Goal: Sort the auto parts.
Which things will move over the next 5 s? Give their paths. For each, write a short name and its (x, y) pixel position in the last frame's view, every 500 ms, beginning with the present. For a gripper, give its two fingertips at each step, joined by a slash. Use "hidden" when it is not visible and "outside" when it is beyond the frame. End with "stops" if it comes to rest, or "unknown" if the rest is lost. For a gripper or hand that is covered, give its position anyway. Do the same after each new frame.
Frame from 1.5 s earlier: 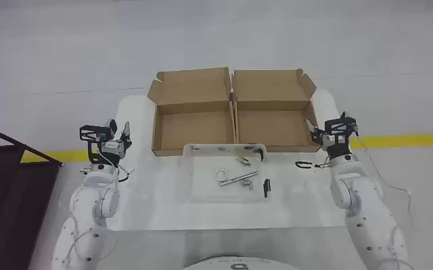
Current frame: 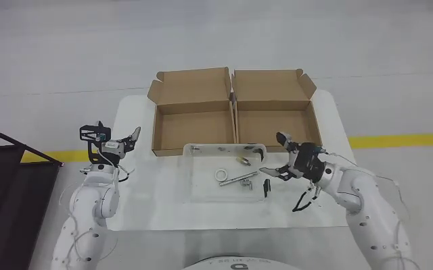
silver metal ring: (221, 175) (221, 175) (221, 175) (221, 175) (221, 175) (221, 175) (222, 165) (223, 155) (224, 146) (226, 143) (229, 140)
robot's right gripper: (259, 174)/(276, 134) (250, 185)/(259, 144) (235, 186)/(242, 152) (224, 178)/(228, 154) (221, 175)/(224, 158) (219, 176)/(222, 160) (219, 170)/(220, 167) (212, 157)/(212, 157) (224, 139)/(224, 138) (228, 135)/(228, 134) (228, 135)/(228, 134)

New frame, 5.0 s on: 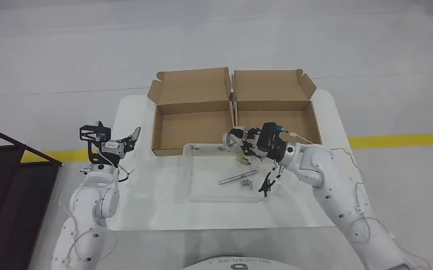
silver metal ring: (229, 140) (228, 139) (227, 138) (227, 136) (223, 128) (220, 119) (222, 119) (232, 130) (241, 121) (248, 105) (254, 84)
robot's right gripper: (228, 135)/(228, 134) (228, 135)/(228, 134) (228, 135)/(228, 134) (226, 131)/(227, 130) (216, 123)/(216, 123) (212, 109)/(212, 108) (223, 110)/(223, 110) (229, 124)/(229, 123) (243, 115)/(242, 114) (240, 114)/(239, 114) (251, 80)/(251, 79)

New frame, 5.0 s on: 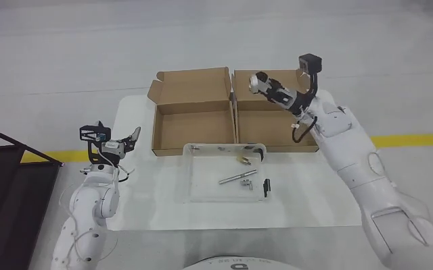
silver metal ring: (254, 84) (241, 97) (229, 110) (219, 121) stops
robot's left gripper: (97, 123)/(141, 128) (97, 123)/(141, 128) (97, 123)/(141, 128) (97, 123)/(141, 128) (97, 123)/(141, 128) (97, 123)/(141, 128) (97, 123)/(141, 128) (136, 130)/(175, 147) (167, 131)/(200, 162) (204, 140)/(229, 178) (211, 143)/(235, 180)
robot's right gripper: (251, 80)/(251, 79) (221, 101)/(222, 101) (215, 117)/(215, 116) (200, 118)/(215, 104) (228, 119)/(233, 84) (291, 135)/(297, 92) (313, 135)/(320, 94) stops

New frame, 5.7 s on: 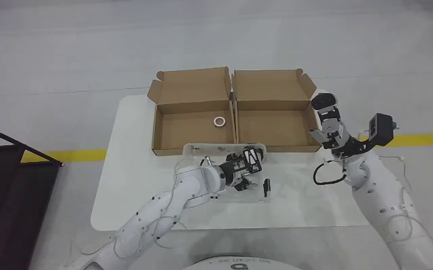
long silver metal rod: (238, 177) (238, 177) (238, 177) (237, 174) (237, 172) (235, 172) (232, 175) (230, 179) (227, 178) (225, 175) (222, 173)
robot's left gripper: (243, 148)/(256, 187) (233, 150)/(245, 184) (234, 163)/(240, 182) (231, 168)/(235, 182) (231, 174)/(231, 174) (227, 166)/(228, 167) (221, 164)/(221, 165) (221, 167)/(221, 167) (223, 161)/(235, 189) (226, 163)/(233, 178) (221, 163)/(226, 175)
robot's right gripper: (313, 135)/(320, 94) (313, 135)/(320, 94) (313, 135)/(320, 94) (313, 135)/(320, 94) (313, 135)/(320, 94) (313, 135)/(320, 94) (291, 140)/(297, 100) (284, 140)/(290, 101) (286, 139)/(294, 100) (291, 134)/(299, 96) (291, 134)/(299, 96)

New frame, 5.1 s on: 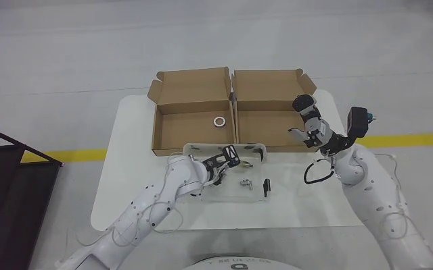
long silver metal rod: (222, 172) (222, 173) (222, 173) (225, 169) (232, 169) (227, 161) (226, 152) (220, 143) (194, 133) (180, 128) (191, 121)
brass fitting: (245, 164) (254, 171) stops
robot's left gripper: (220, 164)/(225, 176) (222, 172)/(222, 173) (220, 171)/(220, 172) (224, 170)/(224, 171) (228, 171)/(228, 172) (226, 162)/(226, 162) (232, 168)/(232, 168) (215, 140)/(214, 140) (178, 128)/(177, 128) (179, 130)/(178, 130) (191, 124)/(190, 124)

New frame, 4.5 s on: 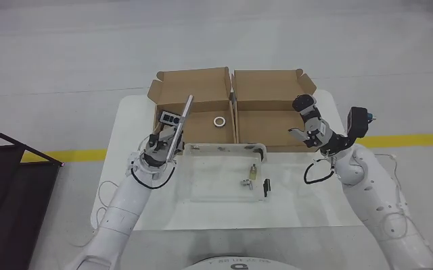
long silver metal rod: (180, 128) (191, 121) (201, 123) (209, 124) (209, 124) (209, 124) (209, 124) (209, 125) (210, 125) (221, 121) (264, 107)
robot's left gripper: (179, 130)/(178, 130) (191, 124)/(190, 124) (201, 121)/(200, 121) (209, 127)/(208, 128) (209, 127)/(208, 128) (209, 127)/(208, 128) (209, 127)/(208, 128) (209, 127)/(208, 128) (209, 127)/(208, 128) (215, 126)/(200, 130) (216, 127)/(187, 135)
robot's right gripper: (291, 134)/(299, 96) (291, 134)/(299, 96) (291, 134)/(299, 96) (267, 148)/(256, 118) (259, 142)/(235, 126) (258, 116)/(230, 111) (225, 111)/(212, 107) (214, 108)/(205, 106) (208, 107)/(208, 107) (211, 107)/(211, 107) (278, 81)/(277, 81)

